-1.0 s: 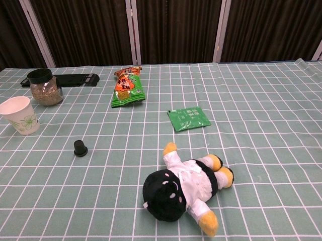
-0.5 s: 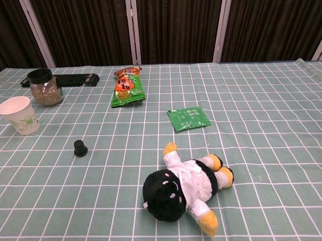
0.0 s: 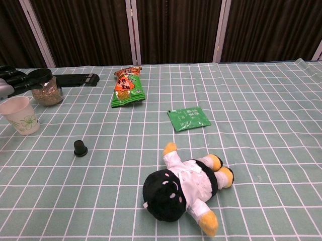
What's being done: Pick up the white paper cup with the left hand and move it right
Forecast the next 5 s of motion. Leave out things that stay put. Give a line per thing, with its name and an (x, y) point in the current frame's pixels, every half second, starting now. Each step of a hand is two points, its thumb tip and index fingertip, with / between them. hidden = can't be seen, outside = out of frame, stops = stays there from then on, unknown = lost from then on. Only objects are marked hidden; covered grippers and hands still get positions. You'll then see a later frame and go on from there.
white paper cup with flower print: (20, 115) (18, 117) (20, 115) (31, 117) (45, 127) (52, 119) (47, 125) (49, 118) (61, 101) (73, 117) (78, 130)
left hand: (1, 116)/(43, 86) (10, 124)/(31, 105) (17, 124)/(25, 107) (29, 123)/(28, 102) (28, 131)/(36, 89) (24, 138)/(61, 88) (47, 141)/(85, 107) (51, 132)/(70, 109) (66, 106)/(69, 83) (77, 118)/(76, 96) (81, 131)/(86, 106)

